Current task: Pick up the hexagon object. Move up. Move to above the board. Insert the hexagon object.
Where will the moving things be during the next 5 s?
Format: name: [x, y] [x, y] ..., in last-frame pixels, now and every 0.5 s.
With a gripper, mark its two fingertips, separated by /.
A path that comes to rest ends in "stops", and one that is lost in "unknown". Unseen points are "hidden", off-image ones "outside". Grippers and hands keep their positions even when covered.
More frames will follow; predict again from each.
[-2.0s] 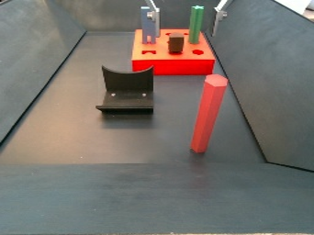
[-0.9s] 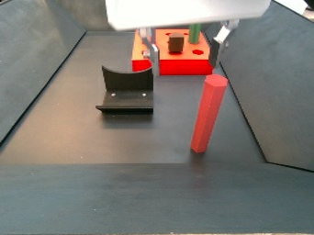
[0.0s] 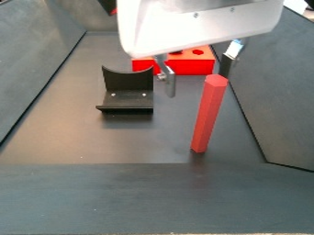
red hexagonal peg: [208, 113] [208, 113] [208, 113] [213, 112] [218, 109] [220, 98] [231, 82] [276, 58] [294, 35] [241, 12] [208, 5]
gripper: [174, 93]/[221, 81] [184, 104]/[225, 88] [192, 110]/[232, 93] [203, 105]/[221, 98] [208, 102]/[226, 94] [209, 97]/[227, 89] [224, 73]/[244, 65] [269, 46]/[293, 37] outside outside outside

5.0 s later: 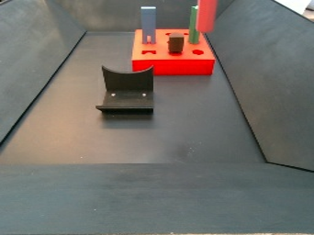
red hexagonal peg: [208, 5] [190, 3] [182, 1] hidden hidden [207, 11] [203, 21] [203, 25] [204, 26] [204, 26] [202, 29]
gripper: outside outside outside outside outside outside [198, 1]/[212, 2] [198, 9]/[212, 10] [198, 10]/[212, 10] [198, 10]/[212, 10] [195, 13]/[209, 13]

